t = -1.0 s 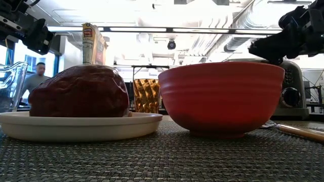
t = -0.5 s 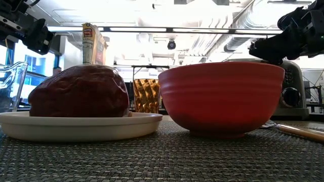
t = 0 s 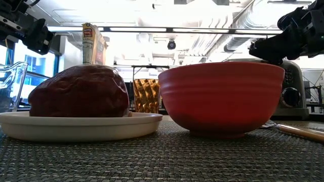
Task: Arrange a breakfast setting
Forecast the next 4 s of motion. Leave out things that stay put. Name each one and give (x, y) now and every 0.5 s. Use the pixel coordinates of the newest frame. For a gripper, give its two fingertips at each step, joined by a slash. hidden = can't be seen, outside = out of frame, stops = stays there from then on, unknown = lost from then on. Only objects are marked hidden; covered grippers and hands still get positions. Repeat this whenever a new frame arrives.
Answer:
robot's left gripper: (40, 19)/outside (60, 29)/outside (83, 44)/(63, 24) (86, 43)/(69, 31) stops

